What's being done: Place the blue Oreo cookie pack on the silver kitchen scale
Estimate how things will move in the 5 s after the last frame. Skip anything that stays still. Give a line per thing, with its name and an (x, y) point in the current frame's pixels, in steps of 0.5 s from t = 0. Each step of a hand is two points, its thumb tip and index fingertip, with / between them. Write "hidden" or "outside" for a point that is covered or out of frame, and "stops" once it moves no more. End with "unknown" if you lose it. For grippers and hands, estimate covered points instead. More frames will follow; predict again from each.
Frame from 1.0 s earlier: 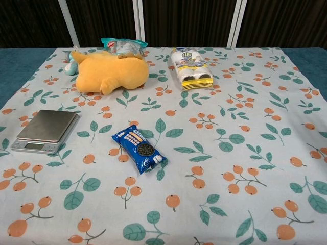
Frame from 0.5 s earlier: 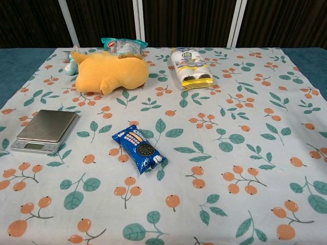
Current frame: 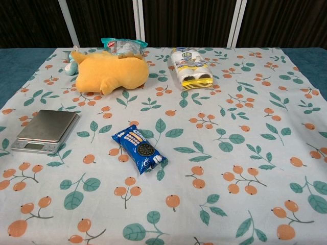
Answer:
blue Oreo cookie pack: (139, 149) (139, 149) (139, 149) (139, 149) (139, 149) (139, 149) (131, 139) (88, 118) (38, 105) (33, 108) (38, 115)
robot hand with orange fingertips: outside outside (54, 113)/(106, 59) (109, 151)/(155, 109) (129, 159)/(165, 130) (132, 161)/(159, 141) (128, 153)/(148, 135) (89, 130)/(105, 114) (42, 115)/(56, 97) (37, 118)/(51, 100) (39, 123)/(56, 105)

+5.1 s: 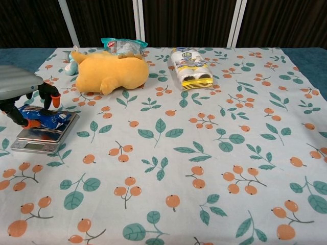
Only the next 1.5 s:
robot hand with orange fingertips: (39, 124)/(57, 106) (33, 131)/(61, 100) (31, 100)/(64, 46) outside

